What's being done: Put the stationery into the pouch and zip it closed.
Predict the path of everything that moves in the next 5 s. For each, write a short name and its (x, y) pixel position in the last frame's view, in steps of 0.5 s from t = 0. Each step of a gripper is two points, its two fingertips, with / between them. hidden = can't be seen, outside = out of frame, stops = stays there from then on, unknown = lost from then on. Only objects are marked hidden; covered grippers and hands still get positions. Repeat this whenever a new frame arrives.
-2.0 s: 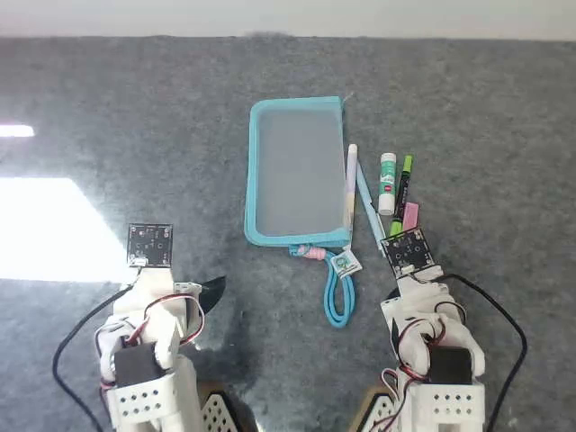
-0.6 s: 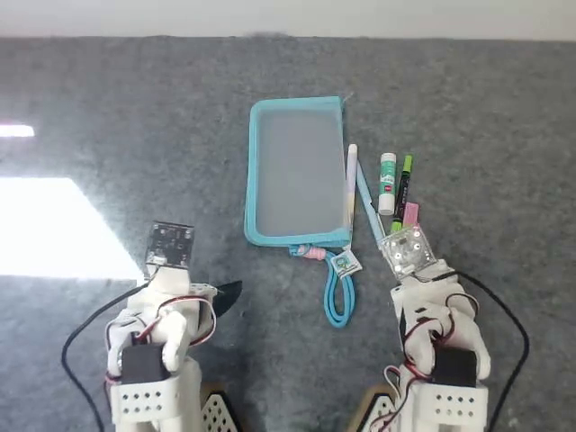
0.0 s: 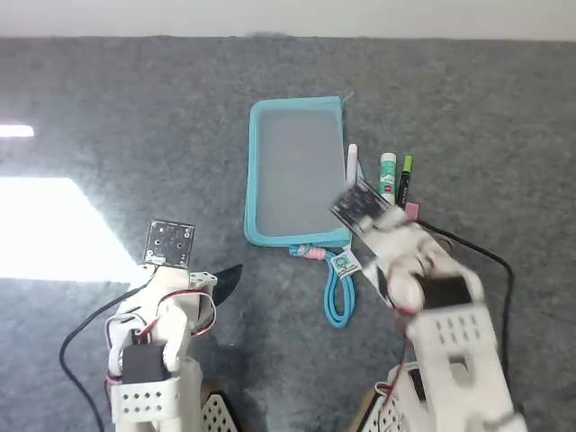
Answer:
blue mesh zipper pouch: (297, 172) (297, 171) (297, 171) (293, 168) (290, 165) (281, 175) (273, 163) (275, 158) (278, 153) stops
left gripper: (183, 251)/(242, 265) (183, 253)/(243, 267) (184, 255)/(243, 269) (183, 253)/(243, 267) (183, 251)/(242, 265) (176, 243)/(230, 255) (191, 216)/(267, 235) (220, 222)/(291, 250) (248, 227)/(315, 266) (266, 229)/(329, 275) (264, 215)/(328, 249)
right gripper: (364, 249)/(380, 237) (347, 248)/(361, 235) (329, 247)/(343, 233) (331, 238)/(341, 228) (332, 229)/(338, 222) (322, 213)/(328, 206) (319, 190)/(324, 183) (323, 180)/(328, 173) (328, 169)/(332, 163) (328, 158)/(332, 151) (325, 158)/(328, 151)

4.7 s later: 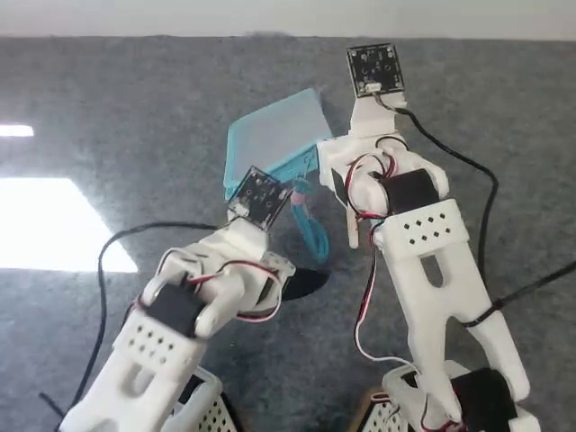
blue mesh zipper pouch: (276, 146) (278, 153) (270, 153) (279, 148) (288, 144) (299, 146) (304, 145) (305, 146) (300, 146) (295, 149) (291, 153)
left gripper: (266, 229)/(329, 274) (263, 206)/(327, 231) (273, 199)/(313, 215) (249, 193)/(272, 201) (225, 186)/(231, 187) (178, 176)/(184, 176) (163, 177)/(169, 176) (177, 187)/(184, 187) (184, 201)/(233, 211) (180, 202)/(237, 216) (192, 211)/(246, 233)
right gripper: (326, 152)/(329, 146) (324, 162)/(327, 155) (316, 167)/(319, 160) (322, 168)/(324, 161) (328, 168)/(330, 161) (340, 174)/(343, 166) (354, 173)/(356, 166) (351, 179)/(354, 172) (343, 184)/(346, 176) (335, 175)/(339, 168) (330, 172)/(334, 165)

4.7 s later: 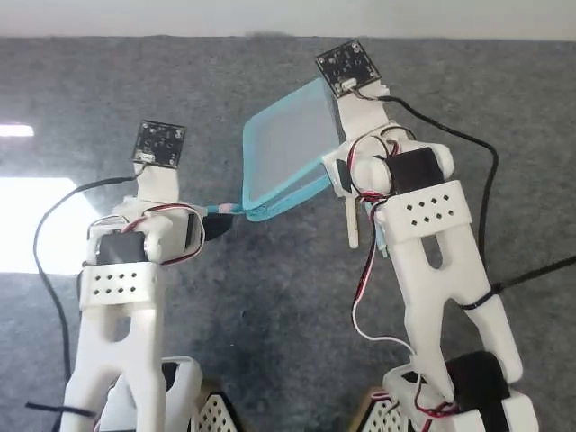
blue mesh zipper pouch: (292, 150) (291, 155) (310, 151) (362, 131) (413, 111) (441, 119) (452, 144) (463, 170) (468, 180) (468, 180) (459, 177)
pastel lilac and cream pen: (350, 197) (350, 197) (350, 197) (350, 197) (350, 197) (350, 197) (350, 197) (350, 197) (345, 197) (329, 190) (312, 182)
left gripper: (177, 202)/(234, 215) (202, 217)/(255, 245) (216, 225)/(268, 260) (213, 223)/(270, 254) (210, 221)/(273, 248) (234, 212)/(291, 233) (276, 198)/(320, 212) (317, 185)/(348, 191) (337, 180)/(352, 183) (328, 175)/(337, 178) (311, 169)/(320, 174)
right gripper: (332, 170)/(336, 163) (329, 174)/(333, 167) (348, 164)/(352, 157) (401, 134)/(405, 126) (455, 103)/(457, 95) (477, 116)/(479, 109) (479, 159)/(482, 151) (482, 202)/(484, 194) (482, 219)/(485, 212) (482, 219)/(485, 212) (460, 207)/(463, 199)

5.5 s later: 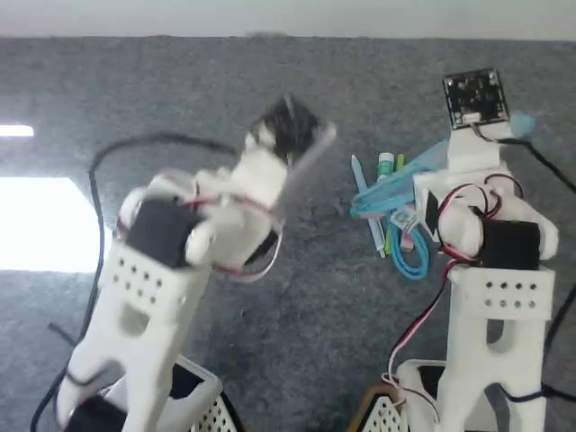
blue mesh zipper pouch: (444, 171) (421, 220) (419, 243) (422, 240) (426, 237) (430, 235) (431, 236) (430, 239) (434, 230) (439, 217) (439, 217)
pastel lilac and cream pen: (295, 175) hidden hidden hidden (219, 199) stops
left gripper: (293, 166)/(303, 174) (333, 245)/(336, 256) (254, 195)/(263, 203) (239, 193)/(248, 201) (225, 191)/(234, 198) (219, 190)/(228, 197) stops
right gripper: (424, 187)/(426, 179) (389, 177)/(405, 160) (374, 255)/(401, 229) (364, 269)/(389, 243) (353, 284)/(377, 256) (354, 294)/(375, 268) (361, 301)/(377, 279) (364, 305)/(376, 284) (401, 299)/(415, 278) (448, 291)/(468, 269) (441, 300)/(468, 274)

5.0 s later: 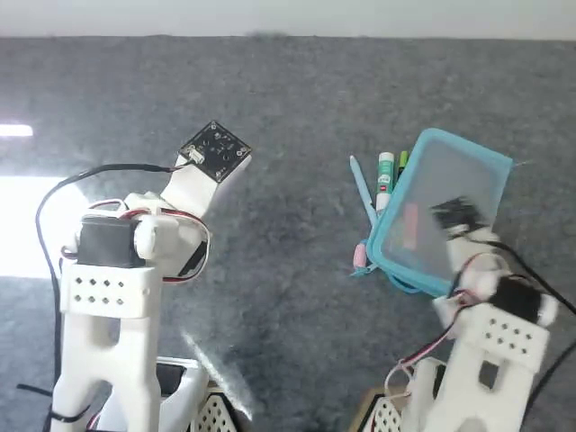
blue mesh zipper pouch: (439, 217) (439, 217) (439, 217) (439, 217) (439, 217) (439, 217) (439, 216) (440, 215) (440, 214) (443, 204) (430, 194)
pastel lilac and cream pen: (219, 199) (218, 202) (216, 209) (216, 208) (216, 208) (215, 208) (215, 208) (215, 208) (215, 208) (216, 202) (224, 158)
left gripper: (219, 190)/(228, 197) (218, 193)/(227, 200) (215, 200)/(224, 207) (215, 199)/(224, 206) (215, 199)/(224, 206) (215, 199)/(224, 206) (214, 199)/(223, 206) (214, 199)/(223, 206) (214, 199)/(223, 206) (214, 195)/(223, 202) (211, 166)/(222, 171)
right gripper: (443, 299)/(470, 274) (427, 312)/(459, 276) (443, 313)/(470, 269) (447, 302)/(471, 257) (441, 296)/(462, 252) (443, 294)/(463, 254) (446, 290)/(460, 261) (446, 286)/(456, 267) (447, 282)/(452, 272) (448, 268)/(453, 260) (425, 224)/(432, 217)

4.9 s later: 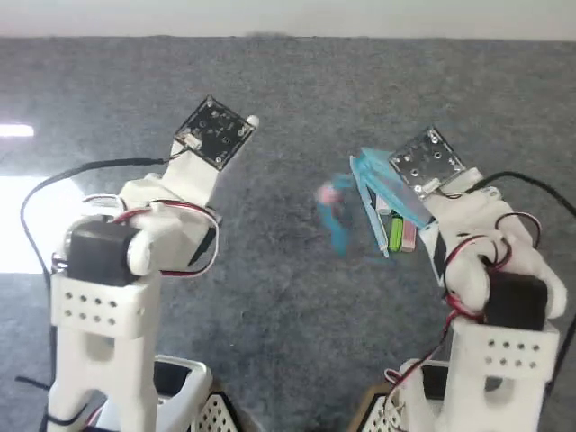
blue mesh zipper pouch: (432, 198) (414, 171) (284, 177) (270, 193) (269, 186) (267, 191) (268, 190) (315, 274) (265, 299) stops
pastel lilac and cream pen: (225, 166) (220, 104) (183, 66) (180, 82) (194, 93) (220, 101) (224, 101) hidden (214, 259) stops
left gripper: (212, 169)/(221, 175) (201, 143)/(225, 146) (186, 108)/(219, 106) (193, 120)/(220, 115) (204, 133)/(231, 130) (224, 139)/(248, 138) (228, 139)/(251, 136) (254, 145)/(291, 151) (208, 148)/(244, 151) (120, 162)/(152, 160) (93, 175)/(121, 175)
right gripper: (426, 228)/(432, 220) (420, 202)/(428, 193) (317, 187)/(322, 176) (289, 197)/(292, 185) (284, 189)/(292, 179) (278, 192)/(285, 183) (278, 191)/(285, 182) (267, 203)/(290, 159) (278, 217)/(302, 181) (311, 249)/(336, 222) (339, 267)/(361, 244)

